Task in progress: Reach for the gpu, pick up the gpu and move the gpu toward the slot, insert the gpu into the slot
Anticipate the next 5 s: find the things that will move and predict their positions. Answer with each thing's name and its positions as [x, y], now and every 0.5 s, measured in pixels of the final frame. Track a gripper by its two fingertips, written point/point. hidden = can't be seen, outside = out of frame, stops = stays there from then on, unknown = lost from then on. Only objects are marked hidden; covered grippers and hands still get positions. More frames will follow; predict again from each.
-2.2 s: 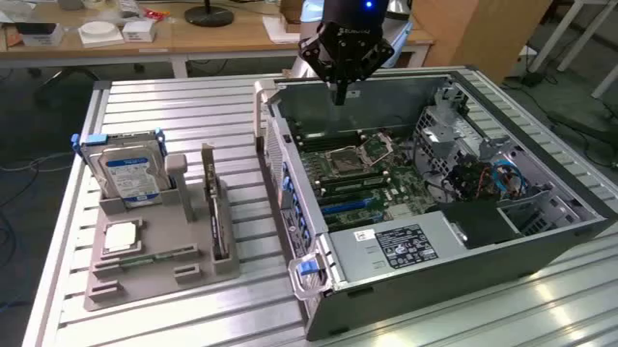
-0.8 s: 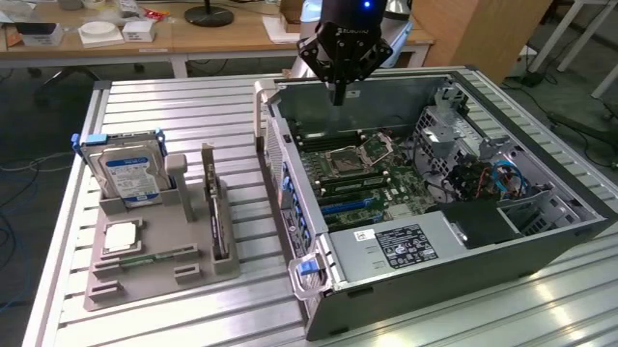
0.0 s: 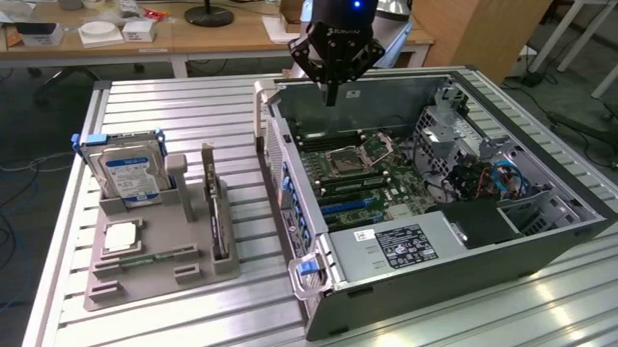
gripper: [329, 105]/[328, 105] [324, 105]/[324, 105] [320, 106]/[319, 106] [315, 106]/[315, 106] [311, 107]/[311, 107] [306, 107]/[306, 107] [301, 108]/[300, 108] [296, 108]/[296, 108] [291, 109]/[291, 109] [286, 109]/[286, 109] [280, 110]/[280, 110]

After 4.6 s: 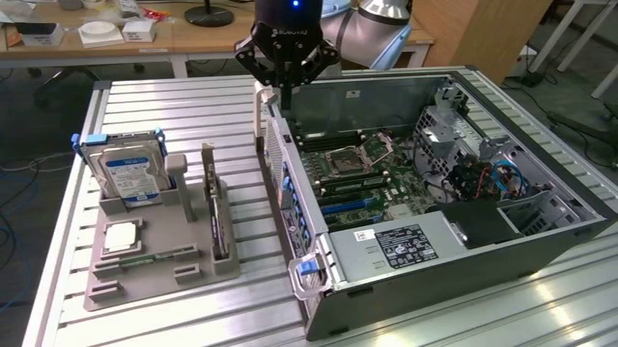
gripper: [285, 109]/[285, 109] [279, 110]/[279, 110] [274, 111]/[274, 111] [268, 112]/[267, 112] [261, 112]/[261, 112] [254, 113]/[254, 113] [245, 114]/[245, 114] [238, 115]/[238, 115] [231, 116]/[231, 116] [224, 117]/[224, 117] [217, 118]/[217, 118]

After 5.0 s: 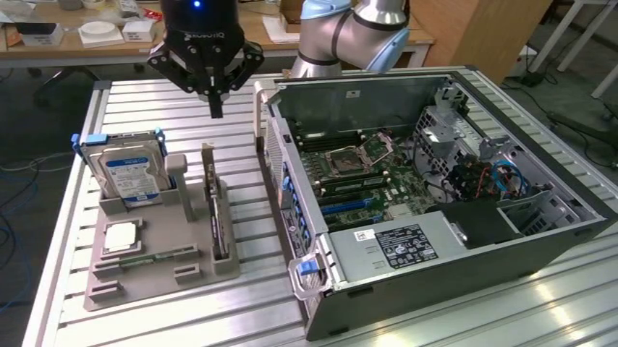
gripper: [217, 118]/[217, 118] [211, 119]/[210, 119] [204, 120]/[204, 120] [201, 120]/[201, 120] [201, 120]/[201, 120] [201, 120]/[201, 120] [204, 120]/[198, 121] [211, 120]/[191, 121] [219, 118]/[181, 121] stops

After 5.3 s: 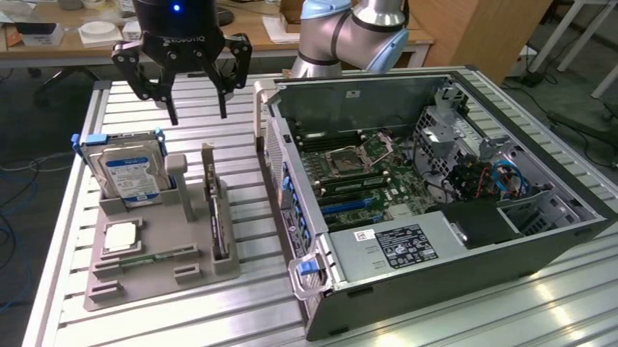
gripper: [221, 118]/[178, 124] [221, 120]/[178, 127] [222, 122]/[178, 129] [222, 124]/[178, 131] [222, 126]/[178, 133] [222, 128]/[178, 136] [222, 130]/[179, 138] [222, 133]/[179, 141] [223, 135]/[180, 144] [223, 139]/[180, 148] [224, 142]/[181, 150]

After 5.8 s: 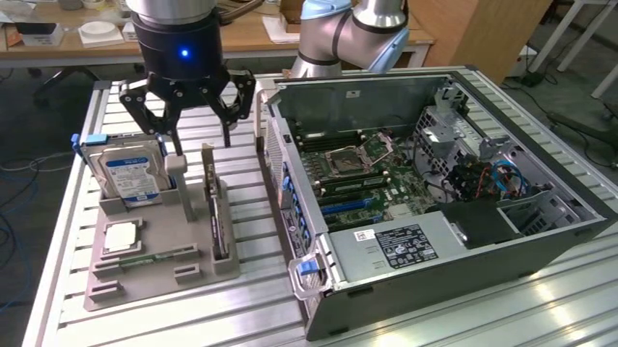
gripper: [225, 146]/[182, 154] [225, 149]/[183, 157] [225, 151]/[183, 159] [225, 153]/[184, 161] [226, 156]/[184, 164] [226, 158]/[185, 166] [226, 160]/[185, 168] [226, 163]/[186, 171] [227, 165]/[186, 173] stops

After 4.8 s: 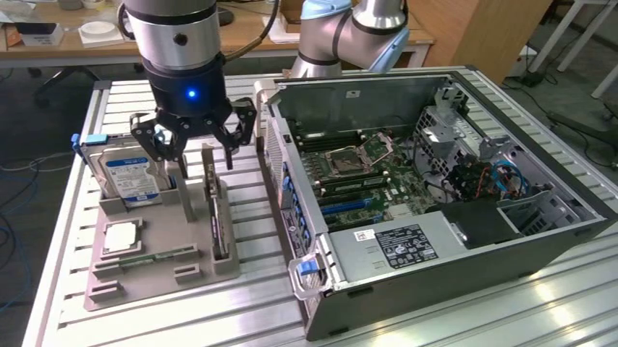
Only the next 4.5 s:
gripper: [227, 168]/[187, 177] [228, 171]/[188, 179] [228, 173]/[188, 182] [228, 175]/[189, 184] [228, 177]/[189, 186] [229, 180]/[190, 188] [229, 182]/[190, 190] [229, 184]/[191, 193] stops

